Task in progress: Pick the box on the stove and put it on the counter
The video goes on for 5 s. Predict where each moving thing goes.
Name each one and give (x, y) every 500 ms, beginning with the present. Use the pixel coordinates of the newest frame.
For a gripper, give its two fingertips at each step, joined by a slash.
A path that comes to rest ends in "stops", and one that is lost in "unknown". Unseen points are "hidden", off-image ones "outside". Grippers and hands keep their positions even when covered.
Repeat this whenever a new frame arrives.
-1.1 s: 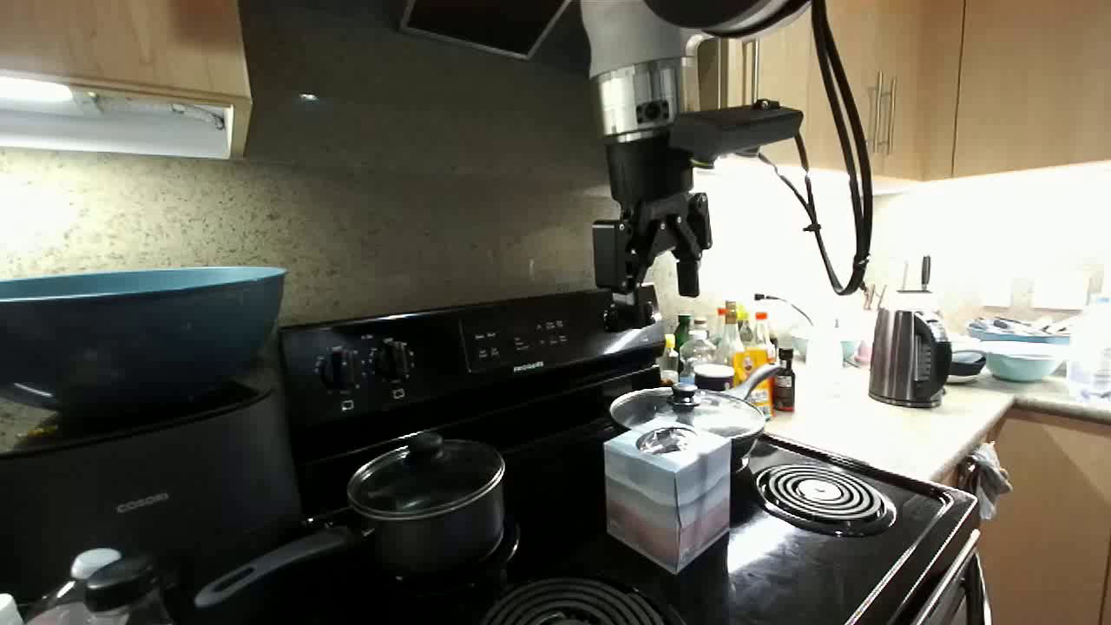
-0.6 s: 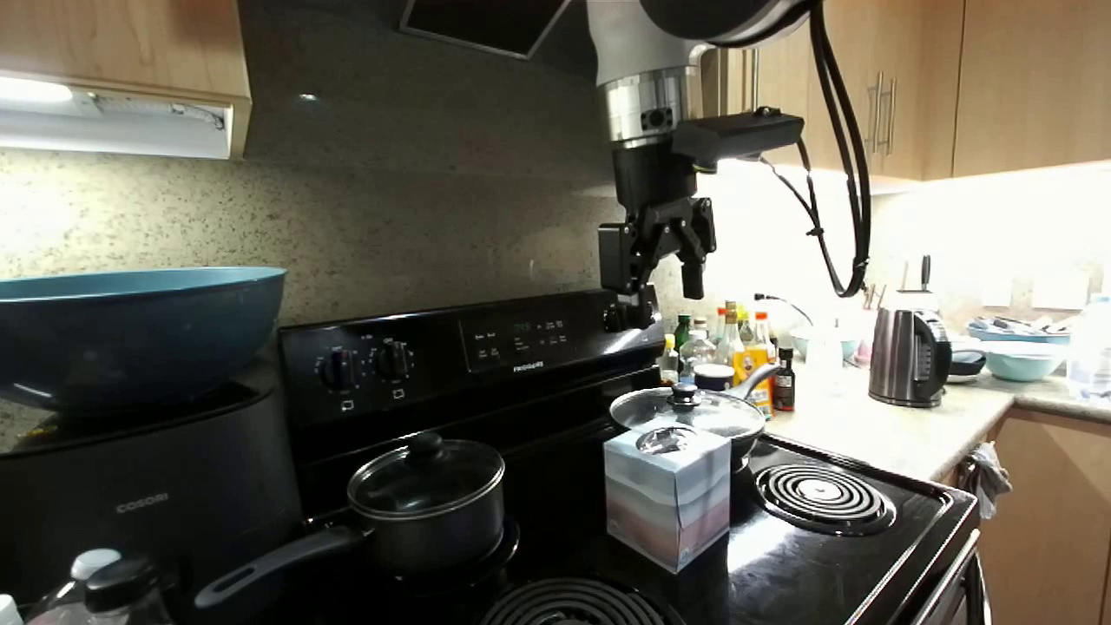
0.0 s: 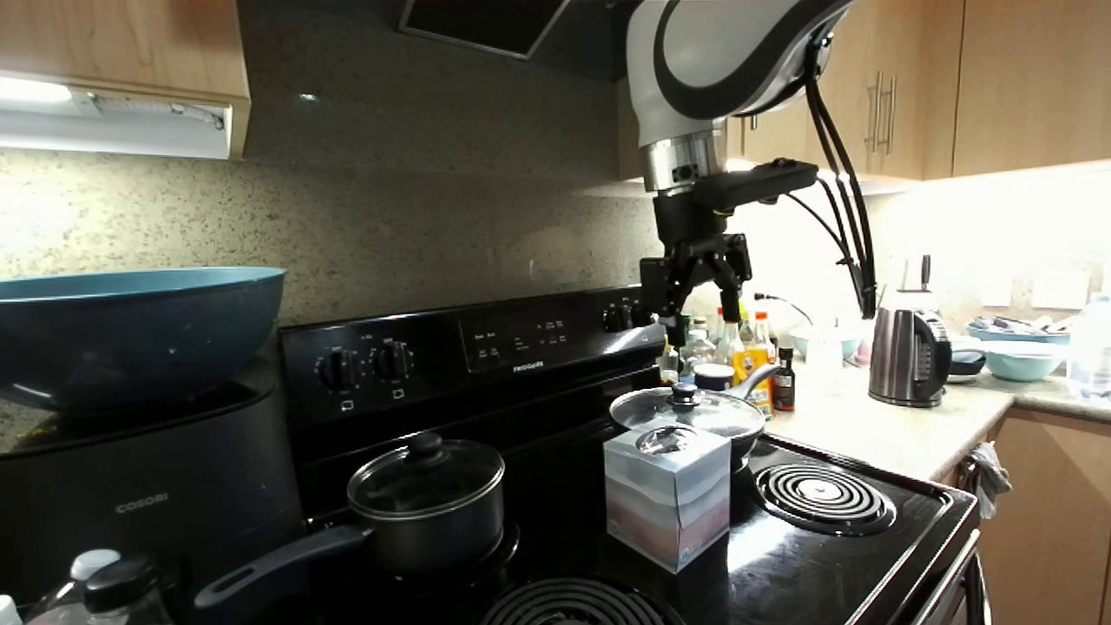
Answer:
patterned cube tissue box: (668, 493) (668, 493) (668, 493) (668, 493) (668, 493) (669, 493) (672, 490) (677, 471) (682, 451) (711, 409) (758, 356)
gripper: (731, 322)/(679, 344) (747, 332)/(695, 354) (753, 351)/(710, 376) (752, 389)/(719, 415) (739, 403)/(700, 424) (724, 429)/(684, 450) (715, 437)/(685, 453) (708, 436)/(698, 441) (707, 426)/(699, 429) (742, 360)/(733, 362) (804, 318)/(794, 318)

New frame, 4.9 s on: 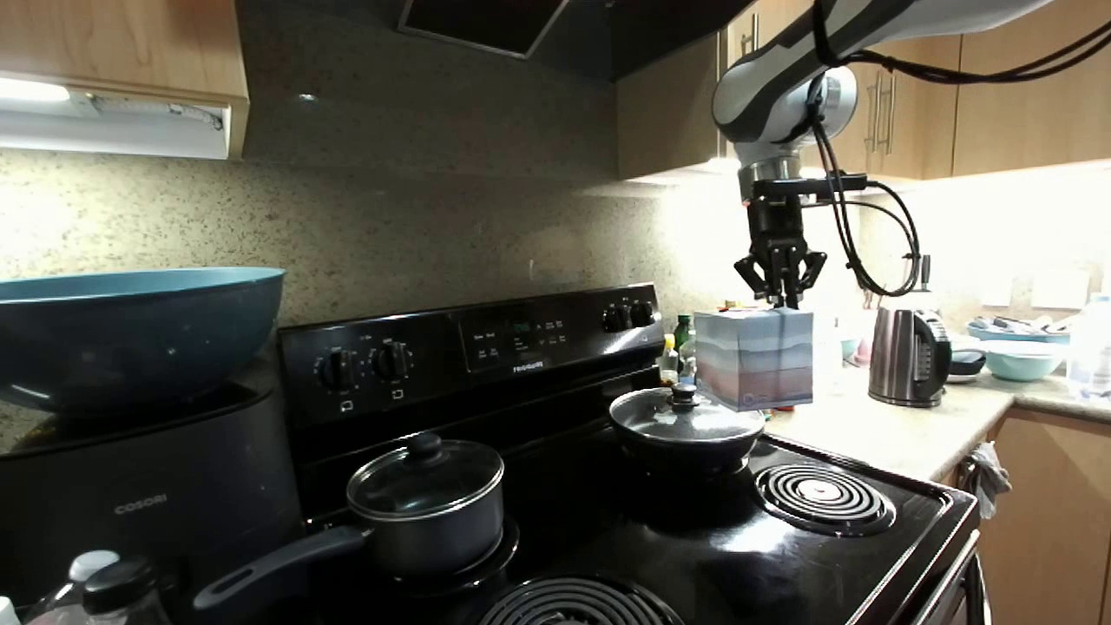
patterned cube tissue box: (753, 358) (770, 352) (781, 347) (845, 337) (856, 337) (854, 345) (860, 372) (865, 399) (866, 413) (876, 425) (877, 425)
gripper: (792, 322)/(783, 323) (810, 320)/(800, 320) (823, 317)/(813, 317) (891, 308)/(880, 308) (898, 315)/(887, 315) (892, 321)/(883, 320) (897, 353)/(889, 352) (900, 379)/(892, 378) (901, 392)/(893, 392) (906, 387)/(879, 385) (908, 365)/(860, 362)

